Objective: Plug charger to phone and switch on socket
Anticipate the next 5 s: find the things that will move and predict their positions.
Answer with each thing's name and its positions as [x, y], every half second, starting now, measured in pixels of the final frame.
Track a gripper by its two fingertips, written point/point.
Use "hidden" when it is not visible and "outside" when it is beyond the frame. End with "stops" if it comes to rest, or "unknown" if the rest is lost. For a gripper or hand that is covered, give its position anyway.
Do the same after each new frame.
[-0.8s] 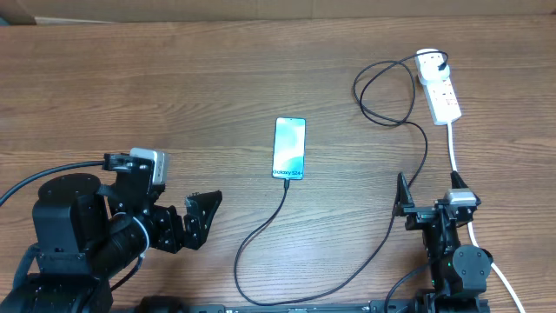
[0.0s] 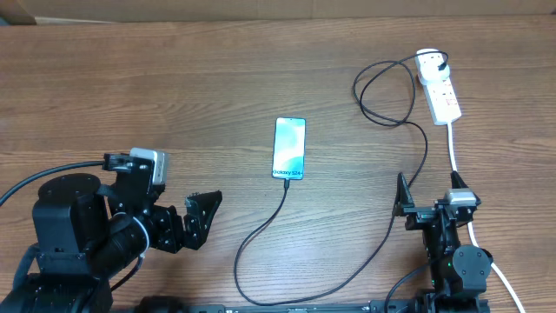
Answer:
robot's left gripper: [168, 186]/[217, 196] [168, 197]/[217, 205] [185, 166]/[230, 189] [182, 170]/[227, 192] [151, 172]/[200, 179] [139, 181]/[186, 176] [138, 186]/[186, 182] stops

